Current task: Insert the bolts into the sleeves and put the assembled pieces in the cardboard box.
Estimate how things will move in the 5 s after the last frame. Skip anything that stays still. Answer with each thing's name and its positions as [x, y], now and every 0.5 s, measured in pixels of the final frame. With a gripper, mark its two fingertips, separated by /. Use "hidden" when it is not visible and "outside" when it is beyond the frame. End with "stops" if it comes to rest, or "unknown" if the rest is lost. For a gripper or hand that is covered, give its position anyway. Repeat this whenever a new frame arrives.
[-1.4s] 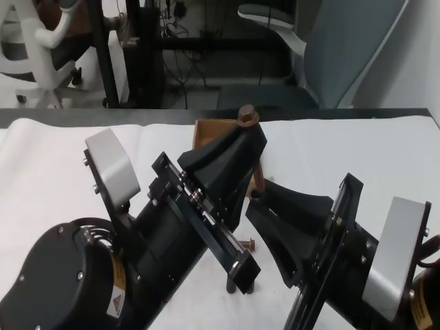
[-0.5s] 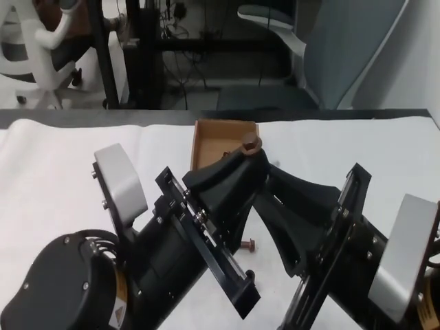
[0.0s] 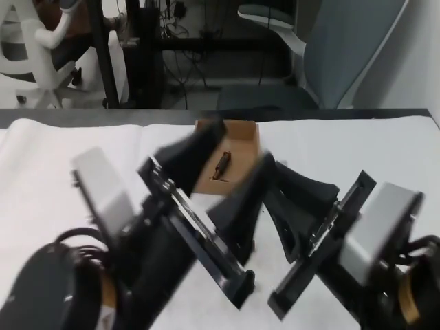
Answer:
black sleeve: hidden hidden hidden [232, 281] [232, 281] hidden hidden hidden hidden hidden [137, 251]
left gripper: [220, 124]/[269, 157] [218, 180]/[253, 203] [215, 236]/[237, 249] [221, 270]/[230, 280] [225, 266]/[219, 301] [189, 295]/[186, 308] [183, 302]/[181, 311] [183, 292]/[180, 300] [170, 279]/[169, 289] [154, 266]/[156, 278] [138, 254]/[143, 267]
right gripper: [263, 188]/[276, 166] [248, 154]/[258, 137] [233, 120]/[240, 107] [229, 74]/[234, 65] [242, 24]/[246, 10] [247, 21]/[251, 7] [244, 28]/[248, 10] [245, 127]/[239, 100] [249, 179]/[237, 148] [254, 214]/[238, 181] [258, 249]/[238, 214]

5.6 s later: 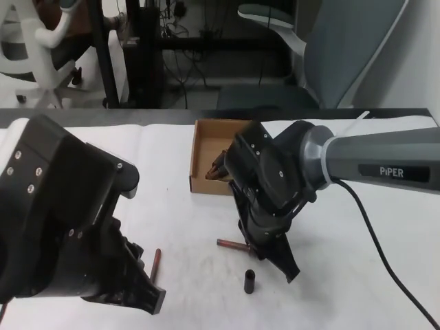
copper-colored bolt: [236, 246] [230, 238] [233, 185] [237, 133] [222, 111] [215, 166] [211, 149] [204, 164] [202, 175] [203, 182] [201, 175]
black sleeve: [137, 251] [138, 254] [158, 243] [178, 233] [193, 213] [199, 208] [202, 208] [204, 209] [204, 207] [203, 202] [200, 183]
left gripper: [135, 252]/[140, 265] [135, 254]/[141, 267] [155, 244]/[163, 256] [175, 234]/[185, 245] [191, 215]/[201, 224] [197, 210]/[207, 219] [199, 210]/[211, 220] [200, 211]/[211, 221] [199, 207]/[211, 217] [198, 201]/[210, 210] [196, 180]/[207, 189]
right gripper: [254, 253]/[246, 241] [245, 250]/[237, 233] [238, 186]/[237, 173] [231, 123]/[237, 112] [214, 111]/[224, 101] [208, 160]/[218, 149] [205, 143]/[215, 132] [199, 158]/[209, 147] [196, 169]/[206, 159] [196, 178]/[207, 168] [211, 204]/[230, 187]

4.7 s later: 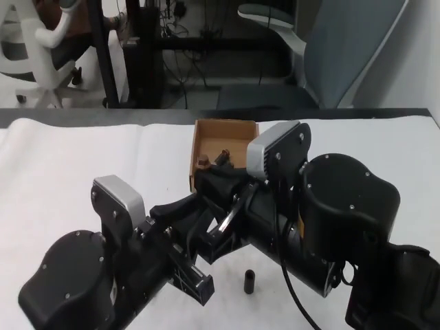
copper-colored bolt: [203, 186] [199, 168] [208, 143] [219, 145] [221, 136] [220, 131] [218, 157] [212, 159] stops
black sleeve: [203, 200] [199, 171] [209, 135] [221, 138] [222, 128] [222, 123] [220, 152] [214, 155] stops
copper-colored bolt: hidden hidden [154, 273] [154, 273] [154, 273] [154, 273] [154, 273] [154, 273] [154, 273] [160, 269] [177, 267]
left gripper: [198, 198]/[210, 208] [195, 168]/[205, 176] [205, 132]/[213, 140] [216, 135]/[225, 142] [219, 125]/[227, 131] [219, 120]/[227, 126] [210, 146]/[224, 151] [174, 141]/[205, 152] [138, 232]/[172, 248] [141, 282]/[163, 292] [166, 266]/[169, 276]
right gripper: [197, 182]/[207, 172] [221, 219]/[246, 197] [253, 273]/[285, 250] [244, 282]/[269, 273] [248, 278]/[268, 273] [259, 277]/[275, 271] [267, 282]/[279, 274] [261, 289]/[275, 282] [265, 304]/[278, 297] [260, 307]/[277, 299] [253, 310]/[275, 301]

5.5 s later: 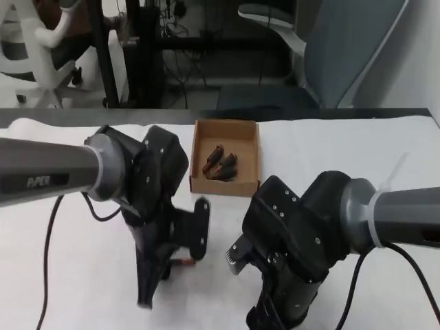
copper-colored bolt: [176, 261] [176, 259] [176, 257] [176, 257] [176, 257] [176, 257] [176, 258] [176, 253] [159, 263] [133, 288] [133, 288]
left gripper: [166, 252]/[165, 276] [188, 202]/[166, 226] [202, 171]/[157, 219] [200, 187]/[152, 271] [185, 221]/[159, 300] [172, 226]/[154, 295] [172, 242]/[163, 275] [174, 245]/[168, 255] [161, 254]/[154, 259] [139, 278]/[131, 280] [139, 279]/[131, 281]
right gripper: [251, 318]/[275, 308] [252, 298]/[277, 287] [258, 293]/[288, 278] [260, 314]/[297, 295] [251, 329]/[287, 309] [255, 329]/[290, 320] [267, 329]/[289, 328] [285, 329]/[300, 327] [296, 329]/[308, 325] [283, 327]/[292, 312] [270, 322]/[280, 301]

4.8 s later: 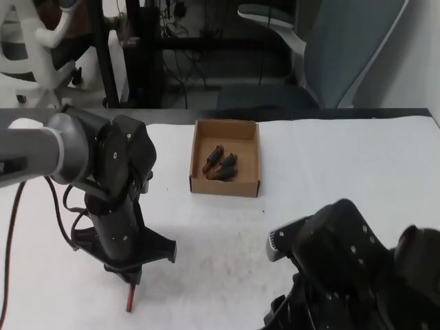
copper-colored bolt: [132, 288] [134, 288] [136, 287] [138, 287] [144, 270] [160, 225] [160, 220] [160, 214] [166, 185] [198, 66] [274, 115]
black sleeve: hidden hidden hidden hidden hidden hidden hidden hidden hidden [316, 208] [300, 237]
left gripper: [139, 279]/[131, 281] [140, 279]/[132, 281] [142, 278]/[134, 280] [144, 279]/[136, 281] [150, 261]/[142, 264] [165, 216]/[156, 219] [165, 211]/[155, 214] [164, 206]/[155, 209] [168, 177]/[161, 182] [190, 57]/[198, 69] [269, 102]/[278, 118]
right gripper: [268, 322]/[280, 300] [272, 322]/[281, 303] [272, 319]/[280, 302] [275, 315]/[278, 288] [284, 313]/[279, 278] [287, 310]/[279, 295] [287, 309]/[282, 295] [287, 309]/[284, 295] [290, 296]/[290, 282] [302, 237]/[311, 217] [293, 250]/[305, 227]

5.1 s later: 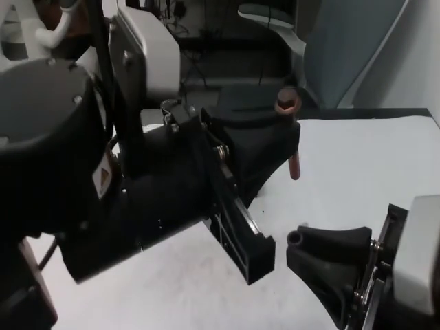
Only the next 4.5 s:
copper-colored bolt: [291, 133] [288, 158] [285, 182] [285, 192] [285, 217] [287, 213] [249, 171] [232, 154] [230, 154] [229, 153]
black sleeve: [296, 244] [291, 242] [287, 239] [286, 233] [287, 236] [286, 210] [247, 165] [230, 147] [227, 148] [225, 150]
left gripper: [287, 120]/[296, 136] [285, 144]/[293, 160] [283, 168]/[291, 184] [283, 177]/[291, 193] [276, 199]/[291, 224] [259, 181]/[307, 244] outside outside outside outside
right gripper: [290, 256]/[302, 232] [286, 254]/[298, 229] [281, 252]/[294, 225] [281, 245]/[292, 217] [280, 250]/[294, 220] [279, 222]/[294, 195] [239, 174]/[250, 156] outside outside outside

